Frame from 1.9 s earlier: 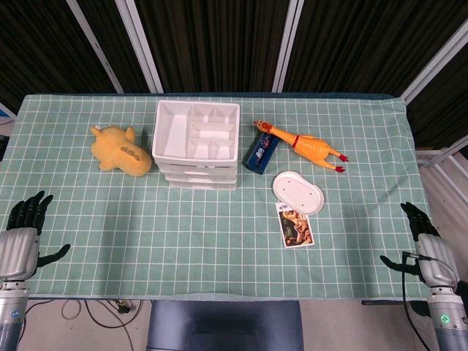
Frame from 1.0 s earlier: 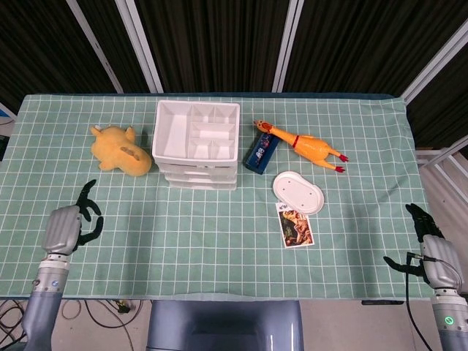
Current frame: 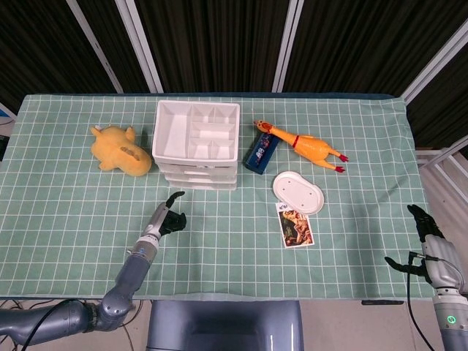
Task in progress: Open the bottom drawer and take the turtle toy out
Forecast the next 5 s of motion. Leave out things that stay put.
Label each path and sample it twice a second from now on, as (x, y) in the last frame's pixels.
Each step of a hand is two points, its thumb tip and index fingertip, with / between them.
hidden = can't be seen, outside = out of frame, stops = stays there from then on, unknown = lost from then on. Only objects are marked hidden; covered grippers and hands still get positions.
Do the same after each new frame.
clear plastic drawer: (203, 167) (203, 167) (203, 167) (203, 167) (205, 167) (208, 169) (209, 173) (209, 174) (209, 174) (209, 174) (209, 184)
left robot hand: (184, 214)/(184, 193) (196, 207)/(195, 187) (204, 205)/(205, 187) (210, 203)/(211, 187) (214, 201)/(215, 186) (216, 204)/(219, 190) (215, 210)/(219, 196) (213, 213)/(218, 199) (208, 209)/(214, 194) (199, 205)/(206, 191) (195, 209)/(202, 202)

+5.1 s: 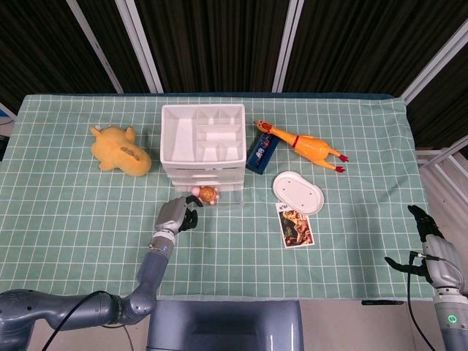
clear plastic drawer: (209, 186) (204, 205) (200, 211) stops
pink and brown turtle toy: (207, 194) (202, 211) (199, 217) (199, 217) (199, 217) (199, 217) (197, 216) (196, 217) (197, 217) (191, 218) (167, 235)
left robot hand: (195, 211)/(202, 205) (188, 224)/(195, 223) (189, 235)/(192, 221) (189, 219)/(193, 202) (189, 218)/(192, 208) (189, 217)/(192, 208) (188, 216)/(189, 209) (187, 216)/(188, 211) (188, 215)/(189, 210) (180, 215)/(182, 210) (158, 232)/(160, 225)

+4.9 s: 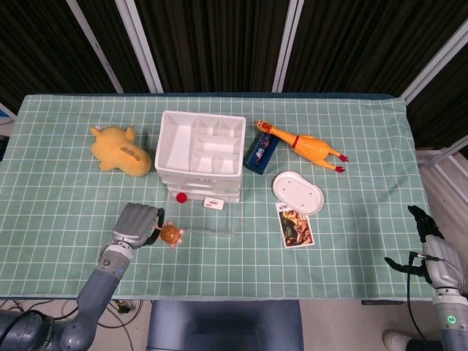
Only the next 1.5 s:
pink and brown turtle toy: (169, 234) (160, 239) (155, 243) (155, 243)
left robot hand: (159, 230)/(160, 225) (155, 240)/(159, 224) (133, 244)/(135, 211) (103, 239)/(99, 191)

